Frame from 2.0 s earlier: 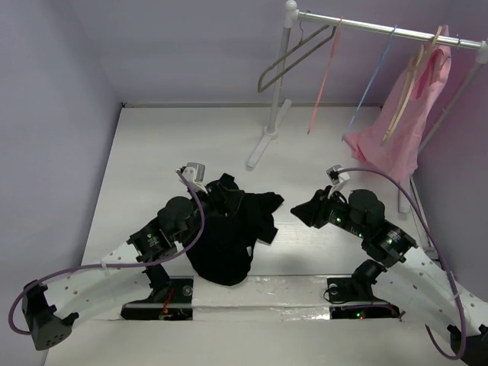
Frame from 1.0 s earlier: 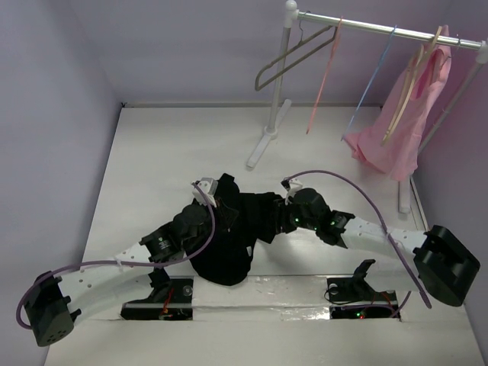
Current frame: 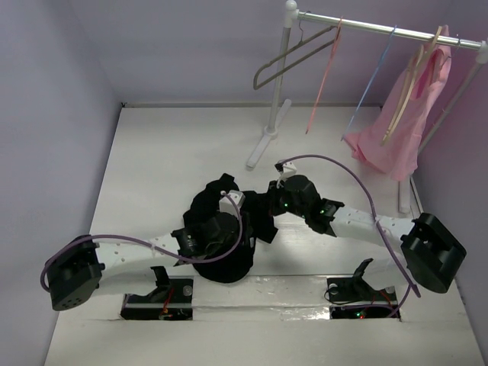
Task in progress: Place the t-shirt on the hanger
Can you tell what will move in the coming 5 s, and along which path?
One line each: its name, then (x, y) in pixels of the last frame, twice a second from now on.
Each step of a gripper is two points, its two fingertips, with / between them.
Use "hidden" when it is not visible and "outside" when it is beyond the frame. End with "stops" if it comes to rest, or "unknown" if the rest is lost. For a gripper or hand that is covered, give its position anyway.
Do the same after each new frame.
black t-shirt: (230, 229) (230, 228) (230, 228) (235, 225) (241, 223) stops
beige plastic hanger: (409, 87) (409, 87) (409, 87) (409, 87) (409, 87) (409, 87) (409, 87) (410, 85) (414, 78) (410, 90) (368, 151)
robot's left gripper: (240, 225)/(249, 228) (246, 219)/(252, 220) (251, 219)/(251, 219) (255, 206)/(255, 206) (262, 190)/(262, 190) (269, 191)/(269, 191) (269, 192)/(269, 192) (269, 195)/(269, 195) (269, 195)/(269, 195) (269, 194)/(269, 194) (264, 187)/(264, 187)
robot's right gripper: (259, 201)/(259, 201) (263, 201)/(263, 201) (266, 199)/(266, 199) (273, 187)/(274, 187) (283, 180)/(298, 176) (345, 107)/(346, 107) (404, 86)/(424, 94) (405, 90)/(416, 94) (409, 91)/(410, 91) (409, 99)/(411, 100) (372, 159)/(373, 159)

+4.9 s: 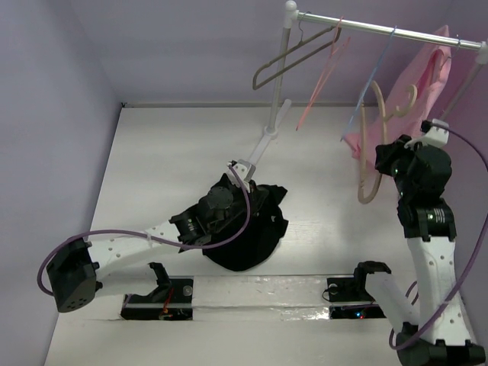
black t-shirt: (243, 223) (244, 218) (248, 208) (250, 205) (250, 204) (250, 204) (250, 202) (246, 189) (243, 169) (246, 154) (244, 151)
beige plastic hanger: (379, 136) (332, 202) (321, 213) (320, 211) (315, 207) (310, 204) (288, 200) (269, 186) (268, 161) (268, 137) (268, 135)
robot's left gripper: (266, 189)/(266, 189) (265, 171)/(265, 171) (264, 154)/(264, 154) (261, 155)/(261, 155) (260, 156)/(260, 156) (270, 155)/(270, 155) (274, 161)/(274, 161) (267, 157)/(267, 157) (257, 154)/(257, 154) (249, 165)/(252, 167) (235, 133)/(257, 132)
robot's right gripper: (380, 145)/(381, 146) (337, 210)/(337, 210) (335, 219)/(336, 219) (333, 219)/(333, 218) (330, 210)/(331, 210) (324, 214)/(325, 214) (319, 197)/(319, 197) (275, 190)/(276, 190) (285, 173)/(286, 172) (270, 153)/(271, 152) (275, 161)/(276, 161)

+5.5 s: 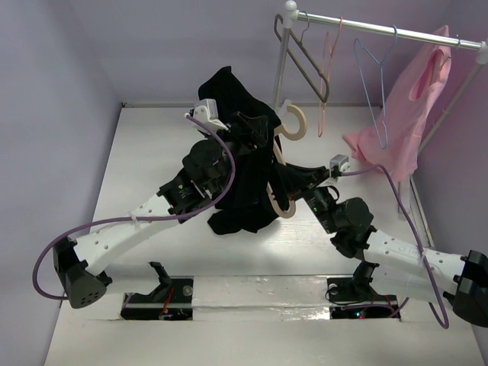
black t-shirt: (241, 154) (240, 161) (241, 166) (237, 163) (235, 162) (233, 160) (233, 156) (230, 155) (234, 172) (238, 183) (238, 185)
beige plastic hanger: (268, 142) (258, 146) (251, 149) (240, 149) (233, 149) (232, 144) (232, 132) (230, 127) (230, 147) (232, 161) (232, 162)
robot's left gripper: (244, 122)/(264, 117) (247, 116)/(262, 111) (250, 122)/(252, 121) (240, 126)/(241, 125) (236, 127)/(238, 127) (235, 125)/(237, 125) (235, 109)/(237, 108) (228, 103)/(230, 102) (237, 134)/(239, 133) (233, 141)/(234, 140) (234, 141)/(235, 140)
robot's right gripper: (277, 162)/(278, 161) (269, 165)/(270, 165) (258, 172)/(259, 171) (281, 181)/(283, 180) (265, 201)/(276, 194) (260, 203)/(260, 203) (265, 216)/(265, 216) (270, 223)/(270, 223) (253, 210)/(257, 207) (265, 218)/(277, 208) (259, 233)/(271, 222)

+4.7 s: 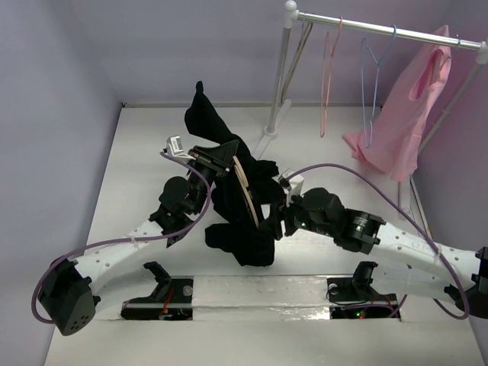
black t-shirt: (238, 185) (238, 185) (239, 185) (239, 188) (237, 190) (246, 195) (248, 198) (254, 201) (257, 200) (259, 196) (263, 191)
beige plastic hanger: (232, 162) (233, 162) (232, 162) (232, 167) (230, 171) (258, 178) (263, 181) (269, 181) (273, 182) (279, 181) (291, 174)
robot's left gripper: (233, 141)/(234, 140) (234, 141)/(235, 140) (234, 140)/(235, 140) (234, 146)/(235, 146) (232, 148)/(235, 146) (206, 131)/(222, 123) (202, 120)/(218, 112) (197, 136)/(213, 131) (215, 135)/(215, 135) (192, 113)/(192, 113) (178, 115)/(178, 115)
robot's right gripper: (259, 223)/(271, 213) (258, 235)/(269, 223) (254, 234)/(259, 230) (251, 212)/(257, 208) (250, 206)/(252, 204) (273, 216)/(275, 215) (279, 221)/(281, 220) (283, 222)/(285, 220) (286, 223)/(288, 221) (295, 227)/(297, 225) (319, 221)/(321, 219)

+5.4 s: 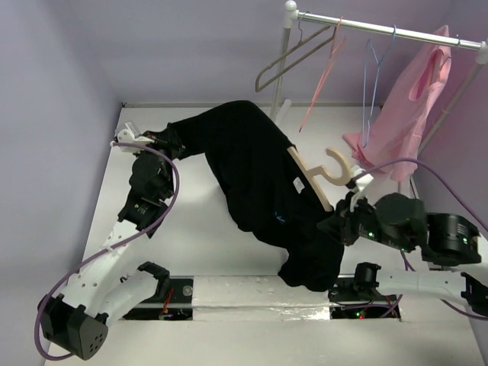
black t-shirt: (267, 188) (284, 208) (287, 209) (282, 205) (274, 199) (267, 194) (265, 194) (265, 194) (266, 194) (277, 205) (297, 217)
beige plastic hanger: (300, 169) (308, 176) (304, 175) (298, 174) (291, 174) (284, 173) (279, 169) (275, 166) (277, 167) (284, 173) (314, 185)
robot's left gripper: (171, 126)/(171, 126) (195, 144)/(205, 141) (280, 186)/(290, 192) (302, 182)/(312, 189) (311, 182)/(312, 182) (303, 178)/(304, 178) (299, 174)/(300, 175) (296, 170)/(297, 170) (298, 172)/(299, 172) (292, 174)/(302, 176) (250, 160)/(263, 166)
robot's right gripper: (316, 219)/(318, 217) (324, 221)/(327, 220) (319, 218)/(322, 217) (308, 218)/(311, 217) (300, 217)/(303, 216) (294, 221)/(313, 212) (297, 216)/(303, 214) (297, 207)/(300, 205) (294, 202)/(299, 199) (302, 205)/(304, 204) (329, 217)/(332, 217)

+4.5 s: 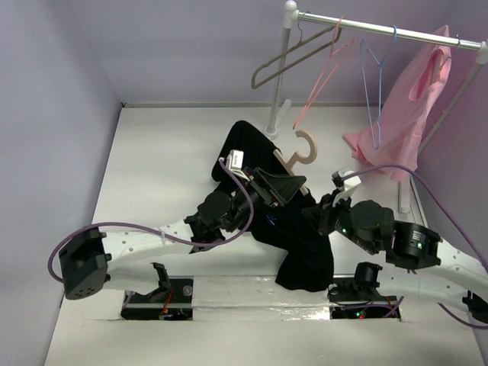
black t-shirt: (278, 206) (298, 218) (299, 216) (306, 213) (329, 204) (339, 204) (342, 198) (342, 188) (358, 152) (367, 135) (368, 135)
beige plastic hanger: (284, 174) (316, 185) (332, 183) (353, 176) (375, 167) (391, 166) (389, 156) (380, 139) (403, 100) (414, 82) (412, 80)
robot's left gripper: (291, 175)/(302, 176) (247, 160)/(260, 166) (229, 178)/(251, 185) (220, 181)/(244, 187) (223, 182)/(247, 189) stops
robot's right gripper: (304, 206)/(306, 205) (332, 218)/(334, 217) (344, 216)/(346, 216) (346, 201)/(349, 202) (374, 189)/(376, 190) (386, 192)/(389, 193) (379, 180)/(382, 181) (377, 168)/(379, 169) (399, 125)/(403, 126) (408, 99)/(411, 100) (400, 105)/(403, 106)

